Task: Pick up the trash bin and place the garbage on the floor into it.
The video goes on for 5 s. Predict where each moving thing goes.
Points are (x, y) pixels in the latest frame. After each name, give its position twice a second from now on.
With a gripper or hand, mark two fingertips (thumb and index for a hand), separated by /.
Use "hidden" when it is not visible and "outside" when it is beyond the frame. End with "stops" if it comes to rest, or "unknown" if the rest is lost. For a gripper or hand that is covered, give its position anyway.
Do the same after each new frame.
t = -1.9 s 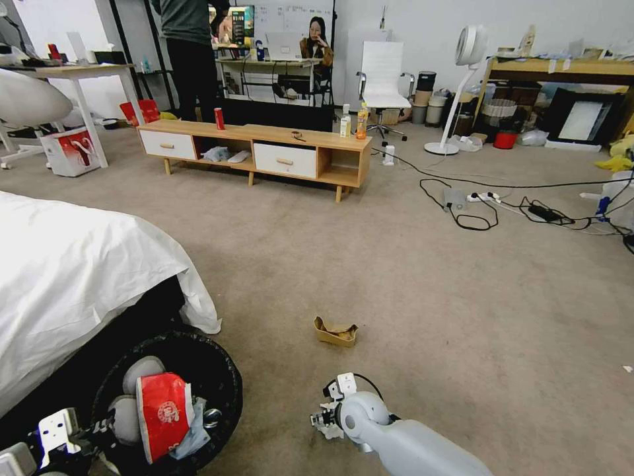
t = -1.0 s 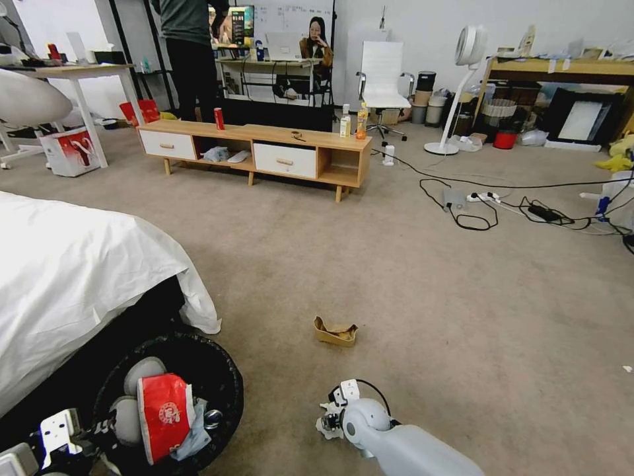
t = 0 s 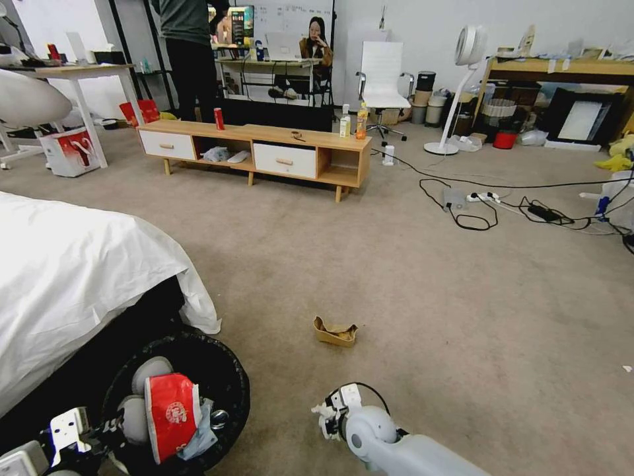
black trash bin: (175, 405) (182, 400) (188, 393) (191, 388) (191, 387) (193, 388) (197, 392) (197, 391) (195, 392) (194, 395) (192, 398)
crumpled white tissue: (327, 418) (327, 357) (283, 319) (207, 336) (173, 384) (198, 389) (216, 389) (222, 401) (219, 410) (217, 412) (215, 417)
robot's left gripper: (119, 414)/(120, 413) (125, 407)/(126, 406) (135, 397)/(136, 396) (136, 390)/(137, 390) (136, 389)/(137, 389) (140, 390)/(141, 389) (142, 394)/(144, 393) (141, 395)/(143, 394) (141, 396)/(143, 395) (136, 398)/(137, 397) (131, 401)/(133, 400)
robot's right gripper: (333, 420)/(333, 420) (342, 361)/(341, 361) (295, 305)/(295, 305) (197, 345)/(197, 345) (190, 392)/(190, 392) (217, 393)/(217, 393) (241, 388)/(232, 394) (250, 370)/(214, 391) (248, 356)/(200, 384) (273, 326)/(224, 346) (369, 238)/(328, 239)

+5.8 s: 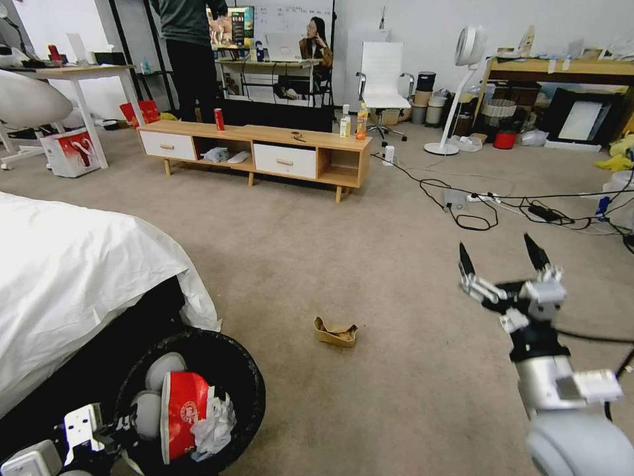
brown paper bag: (336, 332) (336, 332) (336, 332) (336, 337) (337, 351) (338, 364) (339, 377) (341, 395) stops
robot's left gripper: (132, 409)/(133, 409) (140, 410)/(142, 410) (145, 408)/(147, 408) (144, 409)/(146, 409) (144, 409)/(145, 408) (143, 410)/(145, 409) (142, 411)/(144, 410) (134, 411)/(136, 410) (134, 411)/(135, 410) (130, 412)/(132, 411) (126, 413)/(127, 412)
robot's right gripper: (528, 243)/(463, 251) (538, 300)/(471, 302) (544, 307)/(477, 306) (540, 307)/(474, 306) (539, 305)/(474, 304) (538, 304)/(473, 304) (537, 304)/(472, 304) (535, 302)/(471, 303) (530, 297)/(467, 299) (505, 281)/(447, 287) (412, 296)/(371, 298)

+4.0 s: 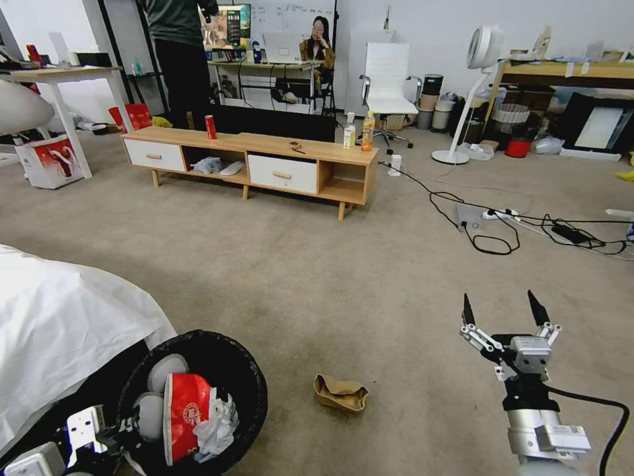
robot's right gripper: (530, 297)/(467, 299) (505, 281)/(447, 287) (412, 296)/(371, 298) (357, 338)/(322, 354) (355, 365)/(324, 387) (351, 384)/(323, 409) (352, 387)/(326, 412) (346, 383)/(322, 409) (345, 387)/(322, 412) (351, 389)/(328, 413) (347, 394)/(335, 406)

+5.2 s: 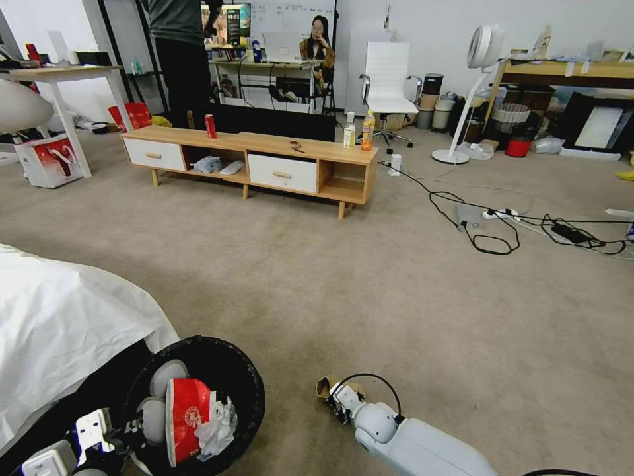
black trash bin: (194, 409) (196, 401) (197, 393) (199, 388) (200, 387) (202, 386) (204, 385) (205, 386) stops
crumpled white tissue: (216, 425) (219, 417) (221, 409) (224, 405) (225, 405) (227, 405) (228, 406) (229, 408) (229, 411) (227, 415) (226, 416)
brown paper bag: (337, 397) (331, 345) (326, 293) (307, 274) (266, 304) (225, 334) (205, 358) (213, 369) (215, 374) (223, 386) (223, 387)
robot's left gripper: (138, 415)/(139, 414) (139, 414)/(140, 413) (141, 407)/(143, 406) (146, 393)/(147, 392) (150, 390)/(151, 389) (149, 388)/(151, 388) (151, 390)/(152, 389) (153, 391)/(154, 390) (153, 392)/(154, 392) stops
robot's right gripper: (344, 397)/(337, 404) (337, 400)/(337, 400) (344, 326)/(344, 326) (288, 251)/(288, 251) (205, 300)/(204, 301) (197, 354)/(197, 355) (211, 374)/(211, 374) (222, 382)/(222, 382) (238, 372)/(218, 389) (246, 340)/(204, 373) (259, 297)/(214, 328)

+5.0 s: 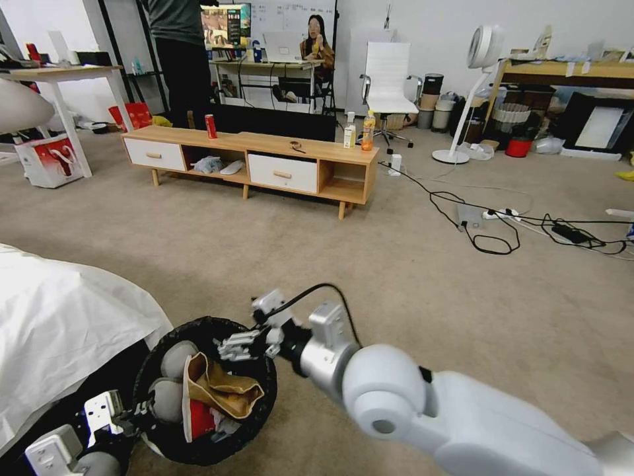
black trash bin: (204, 391) (201, 394) (198, 399) (202, 402) (213, 403) (225, 404) (224, 402) stops
crumpled white tissue: (226, 416) (222, 421) (219, 428) (221, 433) (231, 436) (241, 438) stops
brown paper bag: (223, 387) (221, 392) (219, 398) (222, 403) (232, 405) (243, 408) (243, 406) stops
robot's left gripper: (150, 396)/(151, 395) (146, 398)/(147, 397) (136, 407)/(137, 407) (145, 407)/(146, 407) (159, 407)/(161, 406) (168, 407)/(169, 406) stops
robot's right gripper: (259, 297)/(214, 328) (356, 222)/(311, 231) (480, 183)/(427, 186) (520, 248)/(455, 258) (525, 293)/(459, 298) (526, 303)/(461, 305) (527, 303)/(462, 305) (529, 303)/(464, 305) (527, 303)/(463, 305) (519, 302)/(457, 305) (515, 303)/(454, 306)

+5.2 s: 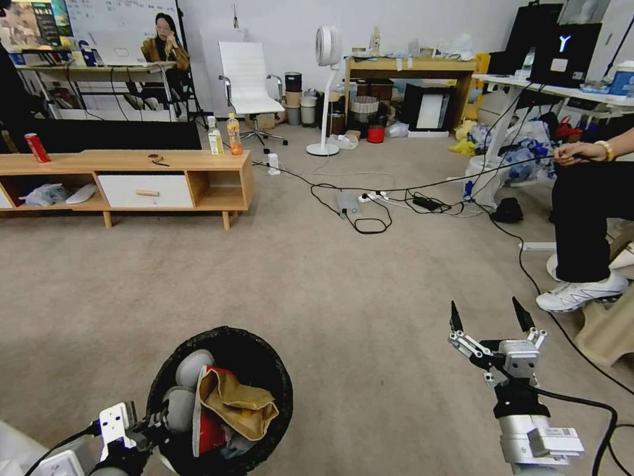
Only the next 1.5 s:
human hand: (561, 157)/(555, 158) (575, 164)/(568, 164) (590, 171)/(583, 172) (599, 177)/(592, 177)

